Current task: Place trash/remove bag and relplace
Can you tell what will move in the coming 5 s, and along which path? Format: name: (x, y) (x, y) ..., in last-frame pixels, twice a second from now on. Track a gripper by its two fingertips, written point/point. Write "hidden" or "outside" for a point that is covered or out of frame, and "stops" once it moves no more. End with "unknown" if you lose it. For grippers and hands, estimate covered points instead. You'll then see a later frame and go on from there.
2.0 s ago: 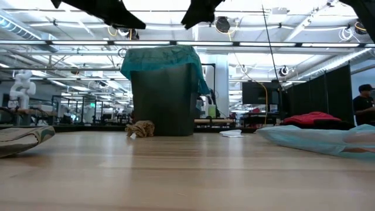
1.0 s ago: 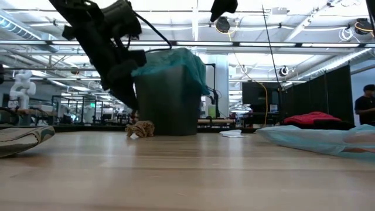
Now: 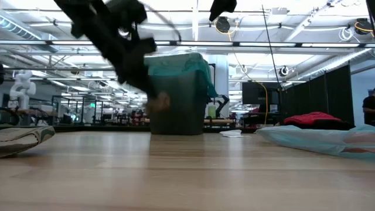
crumpled brown paper: (158, 103) (171, 39) (172, 36) hidden hidden hidden hidden hidden hidden hidden hidden
white paper scrap: (231, 134) (231, 134) (231, 134) (231, 134) (231, 134) (231, 134) (232, 134) (233, 134) (229, 133) (229, 131) (227, 103)
robot's left gripper: (156, 95)/(156, 95) (168, 20)/(168, 20) (176, 43)/(176, 43) (176, 44)/(179, 42) (158, 14)/(158, 14) (146, 25)/(146, 25) (148, 30)/(148, 30) (149, 32)/(149, 32) stops
robot's right gripper: (212, 13)/(211, 21) (210, 12)/(209, 20) (209, 12)/(209, 20) (213, 14)/(211, 21) (233, 47)/(231, 53) (237, 95)/(240, 98) (236, 122)/(240, 124) (236, 134)/(241, 136) (231, 131)/(236, 134) (231, 132)/(231, 132) (229, 95)/(229, 95)

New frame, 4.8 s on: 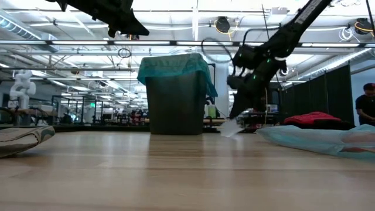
white paper scrap: (230, 128) (221, 66) (190, 43) hidden hidden hidden hidden hidden hidden hidden hidden
robot's left gripper: (148, 33)/(148, 33) (150, 26)/(150, 26) stops
robot's right gripper: (230, 119)/(230, 119) (226, 54)/(226, 54) (199, 16)/(199, 16) (186, 39)/(187, 41) (232, 55)/(235, 57) (271, 111)/(274, 110) (278, 136)/(283, 133) (273, 122)/(273, 122) (218, 30)/(218, 30) (190, 36)/(190, 36) (183, 44)/(189, 45)

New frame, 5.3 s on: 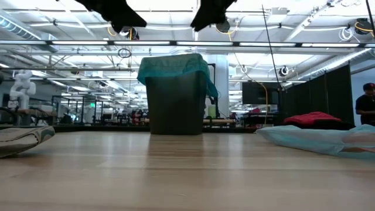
flat brown cardboard piece: (23, 140) (23, 140) (23, 142) (23, 144) (25, 146) (111, 69) (169, 37) hidden hidden hidden hidden
robot's left gripper: (144, 25)/(144, 25) (90, 52)/(90, 52) (52, 110)/(45, 105) (29, 142)/(10, 136) (42, 139)/(40, 139) (142, 43)/(142, 43) (169, 23)/(169, 23) (176, 34)/(178, 34) (110, 40)/(109, 39) (28, 65)/(27, 64) outside
robot's right gripper: (191, 27)/(195, 31) (217, 27)/(214, 36) (225, 38)/(218, 47) (229, 30)/(220, 41) (229, 30)/(220, 41) (233, 34)/(222, 43) (227, 33)/(216, 41) (228, 34)/(216, 41) (243, 36)/(228, 45) (261, 60)/(248, 71) (268, 51)/(257, 66)

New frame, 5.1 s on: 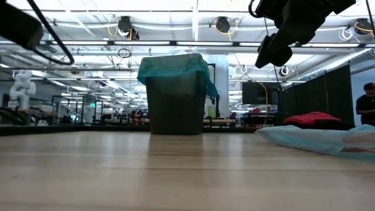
black trash bin: (176, 96) (176, 96) (176, 96) (176, 96) (175, 95) (175, 95) (175, 95) (152, 90) (142, 88) (139, 87) (139, 87)
teal bin liner bag: (177, 72) (177, 72) (177, 72) (177, 72) (176, 72) (175, 71) (175, 71) (152, 62) (143, 59) (139, 59) (139, 59)
robot's left gripper: outside outside (131, 40)/(131, 40) (168, 45)/(168, 45) (182, 74)/(183, 74) (181, 74)/(182, 74) (174, 39)/(174, 39) (143, 60)/(143, 60) (128, 55)/(128, 55) stops
robot's right gripper: (268, 51)/(258, 66) (263, 45)/(252, 60) (252, 36)/(241, 50) (237, 31)/(229, 44) (222, 46)/(223, 52) (229, 59)/(231, 59) (207, 73)/(207, 74) (188, 76)/(188, 76) (209, 67)/(209, 67) (198, 69)/(197, 68) (177, 83)/(174, 70)

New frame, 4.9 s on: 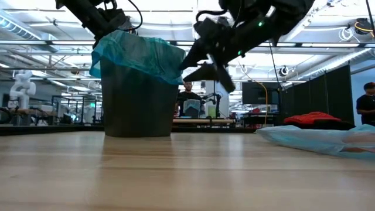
black trash bin: (139, 87) (139, 87) (140, 86) (142, 85) (146, 84) (150, 83) stops
teal bin liner bag: (139, 59) (139, 59) (139, 51) (140, 44) (145, 38) (148, 33) (149, 33) (150, 35) stops
robot's left gripper: (129, 57)/(129, 57) (129, 57)/(129, 57) (132, 55)/(132, 55) (146, 60)/(146, 60) (164, 50)/(164, 50) (172, 36)/(172, 36) outside (123, 16)/(123, 16) (98, 29)/(98, 29) (85, 48)/(85, 48) (86, 65)/(88, 58)
robot's right gripper: (184, 79)/(180, 69) (172, 89)/(170, 84) (172, 49)/(172, 49) (170, 14)/(170, 14) (178, 22)/(178, 22) (183, 5)/(183, 5) (187, 11)/(187, 11) (190, 16)/(190, 16) (192, 19)/(192, 19) stops

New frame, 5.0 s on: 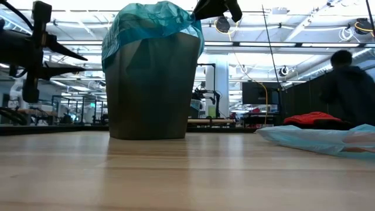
robot's left gripper: (86, 66)/(88, 58) (89, 64)/(91, 55) (103, 58)/(106, 49) (101, 68)/(104, 60) (103, 62)/(106, 55) (107, 44)/(107, 44) (107, 35)/(107, 34) (108, 32)/(108, 32) (108, 32)/(108, 32) (108, 31)/(108, 31) (107, 28)/(107, 28)
robot's right gripper: (192, 19)/(192, 19) (192, 19)/(192, 19) (192, 19)/(192, 19) (192, 19)/(192, 19) (191, 18)/(191, 18) (191, 18)/(191, 18) (191, 18)/(191, 18) (199, 28)/(199, 28) (191, 15)/(190, 16) (198, 20)/(199, 23) (210, 33)/(216, 38)

